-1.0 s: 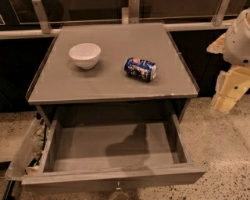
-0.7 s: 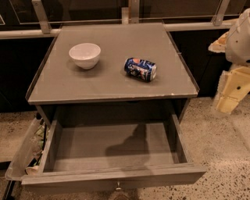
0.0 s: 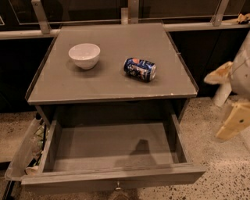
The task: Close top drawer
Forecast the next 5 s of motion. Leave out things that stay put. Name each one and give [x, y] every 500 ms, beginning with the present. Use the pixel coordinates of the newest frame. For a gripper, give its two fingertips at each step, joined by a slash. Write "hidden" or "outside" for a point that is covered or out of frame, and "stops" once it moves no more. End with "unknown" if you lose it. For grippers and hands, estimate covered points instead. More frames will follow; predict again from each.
robot gripper with yellow fingers: [204, 80]/[216, 139] [196, 120]/[204, 149] [191, 144]/[194, 152] [176, 155]/[177, 162] [160, 166]/[161, 172] [151, 173]/[151, 178] [153, 171]/[154, 176] [150, 183]/[151, 189] [148, 191]/[150, 197] [146, 188]/[149, 195] [148, 185]/[150, 192]

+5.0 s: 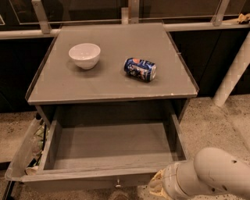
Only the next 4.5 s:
gray wooden drawer: [115, 148] [115, 148] [115, 141] [115, 130] [114, 122] [114, 117] [114, 114] [114, 112] stops
robot gripper with yellow fingers: [148, 185]/[150, 192] [149, 185]/[150, 192] [147, 172]/[147, 186] [144, 152]/[143, 176] [143, 140]/[143, 155] [145, 134]/[145, 136] [146, 131]/[147, 134] [148, 128]/[147, 136] [150, 122]/[146, 145] [151, 121]/[149, 157]

